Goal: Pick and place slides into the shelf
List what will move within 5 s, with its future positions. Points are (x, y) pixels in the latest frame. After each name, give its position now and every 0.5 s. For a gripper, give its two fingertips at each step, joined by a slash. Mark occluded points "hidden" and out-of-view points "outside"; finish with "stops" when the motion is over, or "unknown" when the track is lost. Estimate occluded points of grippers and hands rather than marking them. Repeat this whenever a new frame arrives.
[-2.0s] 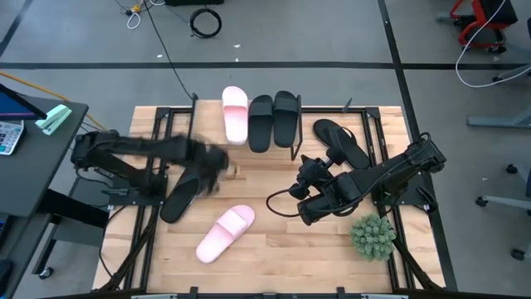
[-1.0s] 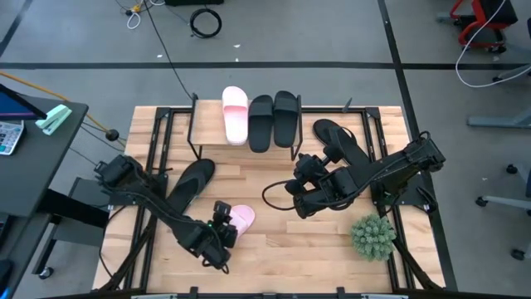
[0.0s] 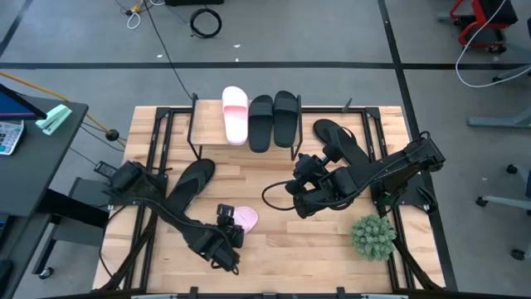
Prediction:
pink slide: (228, 234) (230, 225) (230, 178) (209, 116) (211, 114) (209, 113) (200, 115) stops
robot's left gripper: (233, 223)/(232, 232) (227, 212)/(227, 213) (225, 165)/(226, 166) (194, 98)/(195, 99) (198, 93)/(198, 93) (202, 99)/(202, 100) (200, 103)/(200, 104) (200, 100)/(202, 103) (194, 110)/(197, 116) (210, 162)/(212, 166) (199, 200)/(201, 203)
robot's right gripper: (299, 154)/(300, 154) (299, 154)/(300, 154) (299, 155)/(299, 154) (299, 154)/(300, 154) (299, 154)/(300, 153) (299, 162)/(300, 161) (300, 171)/(300, 170) (300, 169)/(300, 168) (300, 168)/(300, 167) stops

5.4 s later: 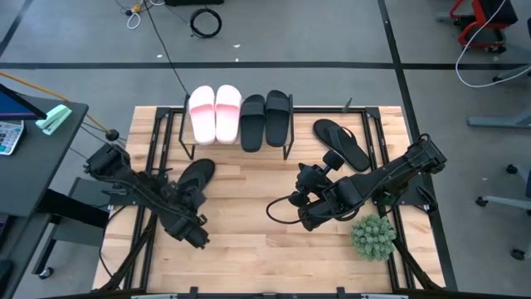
black flip-flop: (187, 190) (187, 190) (187, 190) (201, 185) (217, 179) (229, 161) (232, 156) (233, 157) (234, 158) stops
robot's left gripper: (189, 196)/(191, 198) (190, 199)/(192, 202) (191, 200)/(198, 207) (192, 198)/(197, 204) (214, 193)/(214, 193) (239, 167)/(239, 167) (242, 160)/(243, 160) (244, 172)/(249, 176) (235, 191)/(235, 192) (226, 180)/(226, 180) (236, 180)/(236, 180)
robot's right gripper: (299, 164)/(300, 163) (299, 162)/(300, 161) (299, 160)/(300, 159) (299, 157)/(300, 156) (300, 151)/(300, 150) stops

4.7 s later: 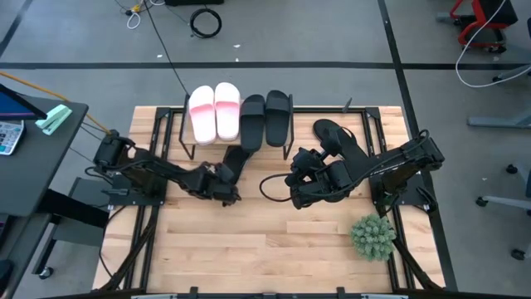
black flip-flop: (235, 159) (239, 159) (241, 160) (242, 167) (241, 167) (240, 163) (236, 154) (233, 146) (230, 143) stops
robot's left gripper: (227, 179)/(227, 179) (238, 174)/(239, 174) (239, 168)/(239, 168) (251, 188)/(251, 188) (256, 197)/(256, 197) (248, 189)/(248, 190) (241, 176)/(241, 176) (234, 171)/(234, 171) (237, 177)/(237, 177) (231, 174)/(231, 176) (229, 173)/(229, 175)
robot's right gripper: (300, 148)/(300, 148) (300, 148)/(300, 148) (300, 148)/(300, 148) (300, 148)/(300, 148) (300, 148)/(300, 148) (300, 148)/(300, 148) (300, 148)/(300, 148) (300, 150)/(300, 150) (313, 177)/(314, 177) (318, 167)/(321, 163) (338, 150)/(344, 144)

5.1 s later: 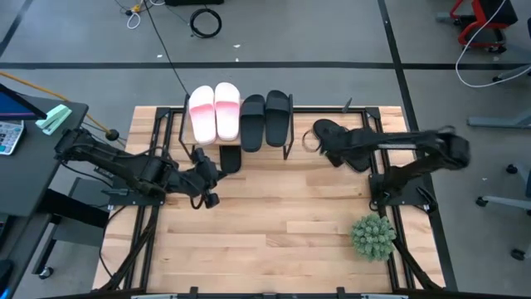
black flip-flop: (341, 145) (341, 145) (341, 145) (334, 152) (322, 164) (301, 210) (268, 196) (268, 191) (267, 186) stops
robot's left gripper: (227, 173)/(228, 175) (226, 173)/(227, 174) (228, 172)/(228, 173) (229, 172)/(229, 172) (229, 172)/(229, 173) (229, 172)/(229, 173) (232, 172)/(233, 172) (230, 181)/(230, 182) (228, 185)/(229, 187) (228, 186)/(228, 186) (226, 192)/(226, 193)
robot's right gripper: (345, 146)/(352, 141) (333, 139)/(340, 135) (337, 147)/(344, 143) (333, 151)/(338, 148) (319, 164)/(319, 164) (300, 210)/(300, 210) (264, 201)/(264, 200) (262, 182)/(263, 181) (261, 183)/(263, 181) (260, 187)/(263, 185) (268, 218)/(270, 216)

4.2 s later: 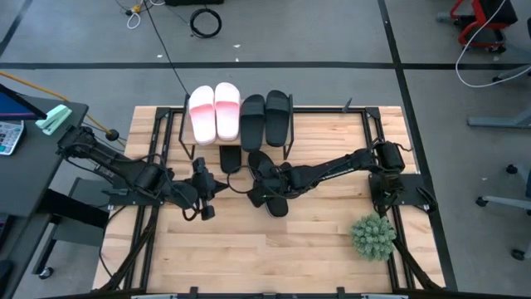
black flip-flop: (267, 184) (267, 184) (266, 185) (264, 185) (259, 178) (257, 170) (258, 170) (261, 161) (265, 149) (267, 145) (268, 143)
robot's left gripper: (228, 186)/(228, 186) (227, 187)/(227, 188) (225, 195)/(225, 196) stops
robot's right gripper: (260, 183)/(263, 181) (262, 197)/(264, 194) (274, 212)/(275, 211) (278, 213)/(278, 213) (268, 206)/(268, 206) (266, 189)/(266, 189) (259, 197)/(259, 197) (258, 188)/(258, 188) (264, 172)/(264, 172) (268, 159)/(268, 159) (270, 161)/(270, 161)

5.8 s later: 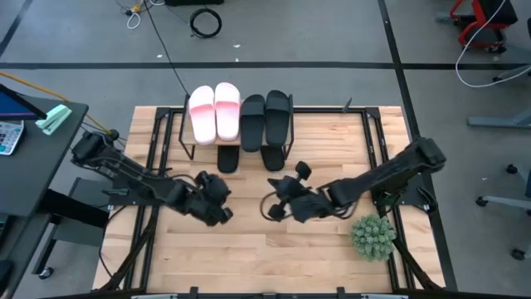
black flip-flop: (229, 143) (229, 143) (229, 143) (229, 143) (234, 148) (238, 154) stops
robot's left gripper: (231, 193)/(231, 194) (231, 177)/(231, 177) (228, 166)/(228, 166) (227, 164)/(227, 164) (238, 168)/(238, 168) (243, 174)/(243, 174) (249, 180)/(250, 181) (213, 167)/(213, 168) (181, 157)/(181, 159) (186, 182)/(185, 184) (185, 181)/(185, 182)
robot's right gripper: (267, 179)/(267, 179) (285, 167)/(285, 167) (289, 161)/(289, 161) (289, 162)/(289, 162) (289, 162)/(289, 162) (289, 162)/(289, 162) (289, 162)/(289, 162) (301, 167)/(301, 166) (321, 174)/(322, 173) (324, 201)/(324, 201) (337, 191)/(337, 191)

